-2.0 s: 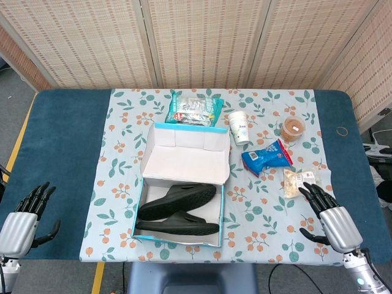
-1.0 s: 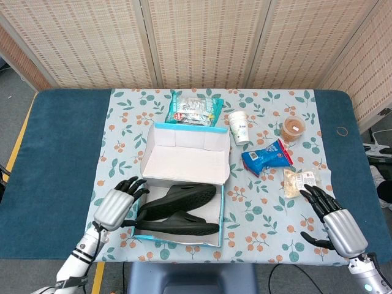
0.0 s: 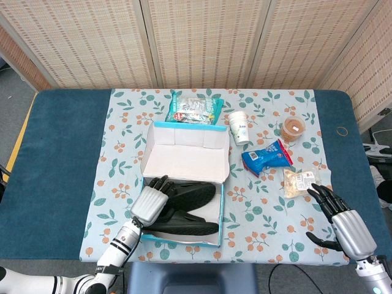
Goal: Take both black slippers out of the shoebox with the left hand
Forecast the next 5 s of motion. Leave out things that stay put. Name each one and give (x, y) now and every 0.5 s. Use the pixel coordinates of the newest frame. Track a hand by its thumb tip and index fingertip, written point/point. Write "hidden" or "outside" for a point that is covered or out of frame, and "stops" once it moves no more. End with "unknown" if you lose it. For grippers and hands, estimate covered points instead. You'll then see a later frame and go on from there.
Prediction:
black slipper: (179, 200) (178, 201) (178, 204) (179, 197) (155, 177) (98, 152) (57, 147) (78, 181) (91, 189) (99, 197) (99, 197)
black slipper: (179, 225) (178, 225) (178, 228) (179, 225) (176, 217) (176, 217) (176, 217) (176, 217) (176, 217) (176, 217) (181, 216)
open blue and white shoebox: (183, 182) (180, 183) (179, 183) (179, 183) (175, 176) (175, 176) (175, 176) (175, 176) (175, 176) (175, 176) (179, 176)
left robot hand: (173, 210)/(174, 183) (164, 211)/(166, 189) (164, 217)/(165, 199) (160, 215)/(164, 195) (137, 204)/(140, 179) (84, 182)/(81, 158) (47, 175)/(41, 153) (63, 201)/(58, 176) (73, 215)/(80, 183) (83, 221)/(86, 180) (132, 222)/(133, 189)

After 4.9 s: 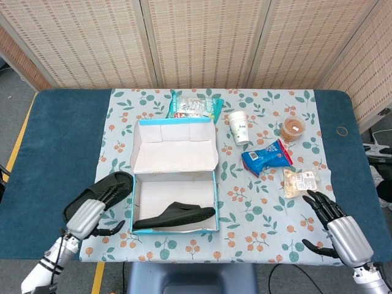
black slipper: (176, 217) (200, 214) (206, 214) (206, 214) (206, 214) (203, 219) (193, 209) (174, 181) (104, 174) (61, 184) (69, 179)
open blue and white shoebox: (175, 176) (195, 175) (201, 174) (201, 174) (201, 174) (200, 178) (198, 179) (194, 181) stops
left robot hand: (124, 221)/(123, 187) (164, 225)/(171, 195) (179, 213)/(186, 183) (196, 227)/(209, 193) (203, 226)/(214, 196) (193, 228)/(206, 203) (182, 216)/(196, 195) (160, 195)/(175, 167) (92, 189)/(104, 160) (51, 198)/(58, 173) (62, 190)/(68, 168)

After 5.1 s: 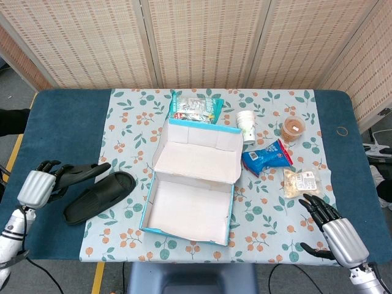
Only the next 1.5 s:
black slipper: (100, 197) (100, 197) (102, 199) (106, 202)
black slipper: (72, 177) (85, 164) (91, 178) (99, 183)
left robot hand: (66, 187)/(72, 166) (80, 175)/(84, 154) (86, 192)/(88, 160) (90, 192)/(89, 161)

